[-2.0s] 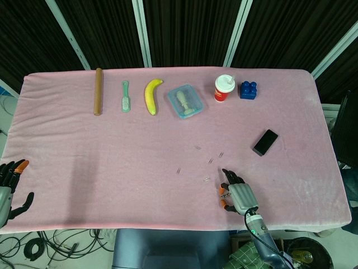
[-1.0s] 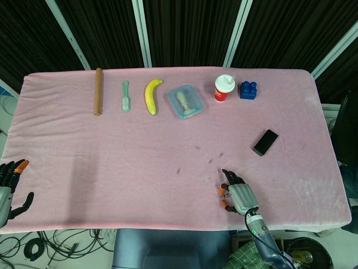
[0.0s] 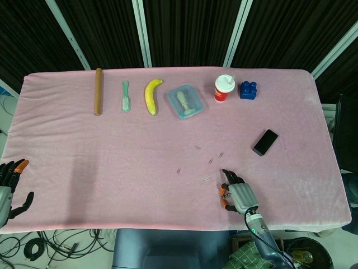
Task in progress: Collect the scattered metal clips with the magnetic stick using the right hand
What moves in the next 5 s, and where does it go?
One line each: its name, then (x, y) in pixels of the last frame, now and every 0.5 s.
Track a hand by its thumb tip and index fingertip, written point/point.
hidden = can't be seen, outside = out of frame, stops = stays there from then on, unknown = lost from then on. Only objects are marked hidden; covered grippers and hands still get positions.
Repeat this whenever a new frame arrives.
silver magnetic stick: (230, 194) (231, 195) (231, 195) (230, 190) (223, 182) (202, 169) (190, 166) (193, 170) (198, 170) (202, 172) (202, 175)
right robot hand: (222, 200)/(222, 196) (222, 199)/(222, 197) (222, 198)/(222, 197) (221, 192)/(221, 190) (214, 184)/(215, 181) (195, 167)/(196, 164) (184, 164)/(185, 161) (188, 167)/(188, 164) (193, 167)/(194, 164) (197, 169)/(198, 166) (197, 171)/(198, 169)

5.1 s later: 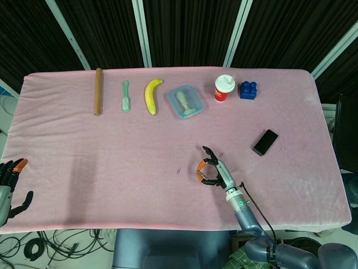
silver magnetic stick: (202, 175) (204, 175) (204, 175) (196, 168) (177, 166) (173, 166) (173, 166) (197, 153) (207, 153) (208, 155) (207, 156)
metal paper clip: (207, 179) (207, 179) (208, 179) (200, 171) (181, 169) (176, 169) (177, 168) (201, 156) (211, 157) (212, 158) (210, 160)
metal paper clip: (178, 171) (178, 171) (178, 171) (178, 171) hidden hidden (177, 169) (201, 157) (211, 157) (212, 159) (210, 160)
right robot hand: (197, 172)/(198, 170) (199, 173)/(200, 170) (199, 172)/(200, 170) (191, 164)/(191, 162) (171, 163)/(172, 161) (167, 164)/(168, 161) (167, 163)/(168, 161) (191, 150)/(192, 147) (203, 150)/(204, 147) (204, 152)/(205, 149) (202, 154)/(204, 151)

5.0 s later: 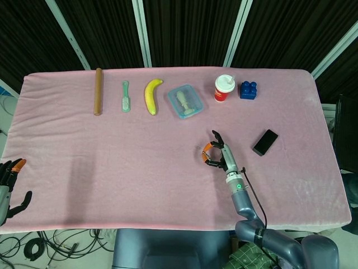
silver magnetic stick: (207, 156) (202, 150) (192, 144) (191, 143) (194, 143) (196, 143) (196, 143) (202, 146) (212, 149) (217, 150) (219, 150)
metal paper clip: (210, 160) (205, 154) (195, 147) (194, 146) (197, 146) (199, 146) (199, 146) (205, 149) (215, 153) (220, 153) (221, 154)
metal paper clip: (210, 160) (205, 154) (195, 148) (194, 147) (197, 146) (199, 147) (199, 146) (205, 150) (215, 153) (220, 153) (221, 154)
metal paper clip: (211, 161) (206, 154) (196, 148) (194, 147) (197, 146) (199, 147) (199, 146) (206, 150) (215, 153) (220, 153) (222, 154)
metal paper clip: (198, 147) (198, 147) (198, 147) hidden hidden (198, 147) (199, 146) (205, 150) (215, 153) (220, 154) (221, 154)
right robot hand: (202, 154)/(204, 151) (197, 147)/(198, 144) (187, 142)/(188, 139) (186, 141)/(188, 138) (190, 140)/(191, 138) (192, 141)/(193, 138) (191, 140)/(193, 137) (198, 143)/(199, 140) (208, 146)/(209, 143) (213, 147)/(215, 144) (215, 147)/(216, 145)

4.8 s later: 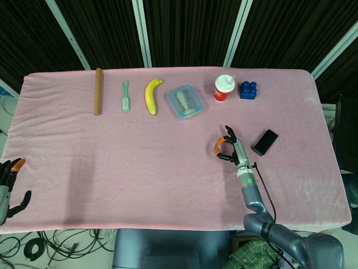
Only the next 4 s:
silver magnetic stick: (219, 150) (219, 150) (217, 149) (218, 151) (225, 159) (228, 164) (229, 167) stops
metal paper clip: (221, 154) (221, 154) (219, 152) (222, 154) (231, 160) hidden hidden hidden (237, 167)
metal paper clip: (221, 154) (221, 154) (219, 153) (222, 155) (231, 161) hidden hidden hidden (238, 168)
metal paper clip: (222, 154) (222, 154) (220, 153) (222, 155) (232, 160) hidden hidden hidden (238, 168)
metal paper clip: (221, 154) (221, 154) (219, 153) (222, 155) (230, 161) hidden hidden hidden (235, 169)
metal paper clip: (221, 155) (221, 155) (220, 154) (222, 155) (232, 161) hidden hidden hidden (238, 168)
right robot hand: (215, 147)/(216, 145) (215, 147)/(216, 145) (213, 146)/(214, 143) (213, 147)/(214, 145) (217, 159)/(217, 156) (220, 166)/(219, 164) (221, 171)/(219, 164) (228, 173)/(223, 145) (249, 166)/(251, 134)

